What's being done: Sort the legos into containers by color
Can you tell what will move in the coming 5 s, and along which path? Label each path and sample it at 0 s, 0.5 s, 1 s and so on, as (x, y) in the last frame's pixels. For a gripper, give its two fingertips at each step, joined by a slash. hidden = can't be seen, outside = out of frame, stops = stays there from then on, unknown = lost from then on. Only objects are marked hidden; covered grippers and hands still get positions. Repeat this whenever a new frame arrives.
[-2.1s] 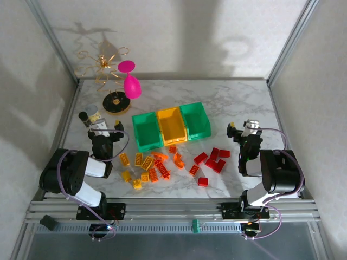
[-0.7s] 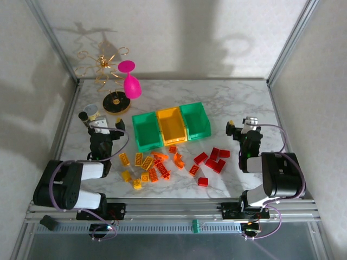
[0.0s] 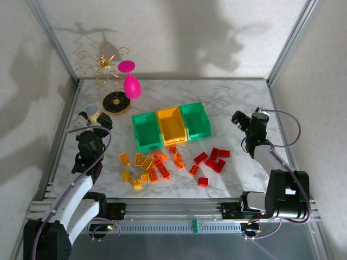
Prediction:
orange curved lego: (159, 155) (159, 155) (159, 155) (159, 155) (159, 155) (159, 154) (159, 151) (157, 137) (152, 126) (150, 128) (149, 130)
robot's left gripper: (86, 126)/(101, 114) (102, 129)/(117, 117) (133, 147)/(149, 137) (140, 150)/(156, 140) (136, 151)/(152, 141) (133, 152)/(148, 141) (129, 152)/(144, 141) (123, 148)/(138, 136) (118, 146)/(131, 134) (119, 147)/(133, 134) (129, 150)/(144, 139)
robot's right gripper: (238, 114)/(253, 124) (215, 119)/(231, 124) (178, 147)/(192, 142) (166, 160)/(173, 154) (161, 157)/(166, 152) (160, 157)/(163, 153) (161, 155)/(162, 154) (158, 139)/(159, 138) (152, 130)/(155, 128) (153, 128)/(161, 123) (169, 152)/(180, 147)

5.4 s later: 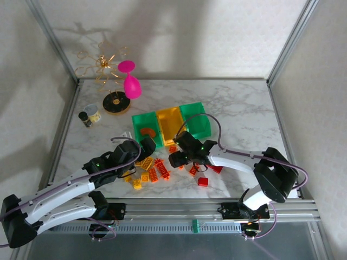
orange curved lego: (178, 160) hidden hidden hidden hidden hidden (147, 129) stops
robot's left gripper: (137, 152)/(151, 142) (137, 152)/(153, 142) (136, 151)/(151, 141) (133, 151)/(148, 141) (121, 143)/(137, 131) (111, 141)/(127, 128) (110, 140)/(126, 127) (121, 140)/(137, 129) (132, 147)/(148, 138) (129, 144)/(145, 135) (129, 146)/(145, 137)
robot's right gripper: (173, 160)/(185, 155) (173, 166)/(183, 162) (174, 165)/(180, 162) (172, 160)/(178, 158) (155, 140)/(161, 137) (142, 126)/(147, 123) (140, 125)/(150, 119) (160, 136)/(173, 131) (171, 151)/(183, 148) (168, 149)/(180, 149) (170, 150)/(177, 150)

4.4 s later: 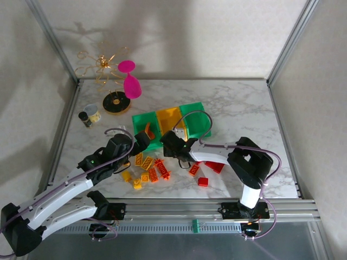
long orange lego chassis: (162, 169) (162, 169) (162, 169) (162, 169) (162, 169) (162, 169) (162, 169) (162, 169) (162, 169) (163, 167) (157, 143)
robot's left gripper: (129, 145)/(145, 136) (129, 146)/(145, 137) (129, 147)/(146, 138) (123, 146)/(139, 138) (115, 145)/(131, 135) (117, 146)/(133, 136) (123, 153)/(138, 144) (126, 157)/(140, 148) (127, 158)/(141, 149) (127, 158)/(141, 149) (122, 150)/(137, 141)
robot's right gripper: (168, 149)/(181, 149) (169, 149)/(177, 149) (174, 151)/(179, 150) (160, 144)/(166, 143) (145, 127)/(153, 124) (149, 130)/(160, 126) (156, 161)/(168, 155) (157, 170)/(169, 163) (159, 168)/(167, 164) (159, 165)/(165, 162) (153, 138)/(160, 136)

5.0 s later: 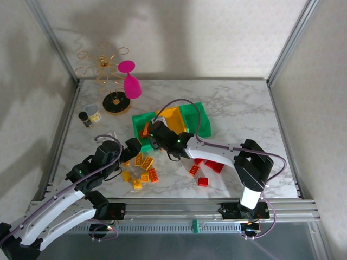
long orange lego chassis: (157, 142) (152, 132) (151, 128) (151, 128) (151, 128) (151, 128) (151, 128) (151, 128) (151, 128) hidden (151, 128)
robot's left gripper: (121, 150)/(137, 141) (116, 149)/(133, 140) (118, 148)/(135, 139) (127, 148)/(143, 140) (142, 155)/(158, 150) (146, 156)/(163, 153) (141, 155)/(158, 150) (141, 155)/(158, 150) (134, 154)/(151, 148) (123, 150)/(141, 143) (120, 149)/(138, 141)
robot's right gripper: (153, 138)/(159, 136) (146, 125)/(153, 124) (146, 124)/(157, 121) (165, 138)/(179, 135) (187, 159)/(203, 160) (186, 169)/(202, 170) (181, 167)/(193, 167) (184, 167)/(190, 167) (171, 152)/(177, 152) (148, 130)/(154, 129) (140, 121)/(150, 119)

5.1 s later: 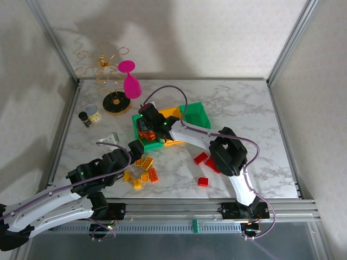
orange rectangular lego: (153, 175) (153, 175) hidden hidden hidden hidden hidden hidden hidden (142, 131) (142, 133)
robot's left gripper: (120, 149)/(138, 141) (124, 150)/(141, 142) (125, 156)/(142, 149) (123, 158)/(139, 149) (123, 158)/(139, 150) (122, 158)/(139, 149) (122, 157)/(139, 149) (119, 152)/(135, 143) (116, 151)/(133, 141) (117, 151)/(134, 142) (132, 148)/(150, 142)
robot's right gripper: (141, 122)/(151, 120) (153, 143)/(165, 139) (151, 173)/(164, 166) (150, 182)/(163, 174) (157, 178)/(168, 173) (155, 176)/(164, 170) (155, 175)/(160, 171) (159, 161)/(164, 158) (147, 130)/(152, 129) (144, 125)/(155, 122) (174, 135)/(190, 134)

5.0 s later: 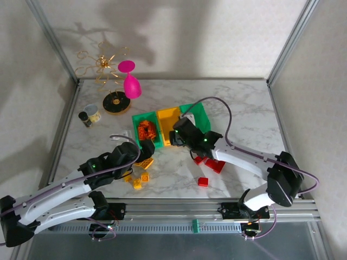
red rectangular lego: (201, 158) hidden hidden hidden (193, 155) (185, 145) (178, 136) (172, 127) (171, 125) stops
robot's left gripper: (132, 148)/(150, 142) (145, 147)/(163, 144) (145, 146)/(162, 142) (142, 146)/(160, 142) (141, 145)/(158, 141) (140, 146)/(157, 141) (133, 145)/(150, 139) (130, 146)/(147, 139) (139, 146)/(157, 140) (154, 150)/(172, 148) (158, 151)/(175, 149)
robot's right gripper: (174, 135)/(189, 133) (196, 158)/(213, 161) (191, 157)/(207, 159) (185, 152)/(199, 153) (188, 156)/(199, 156) (188, 154)/(195, 154) (176, 132)/(182, 132) (169, 120)/(178, 119) (184, 118)/(197, 118) (210, 146)/(225, 150) (207, 151)/(220, 155)

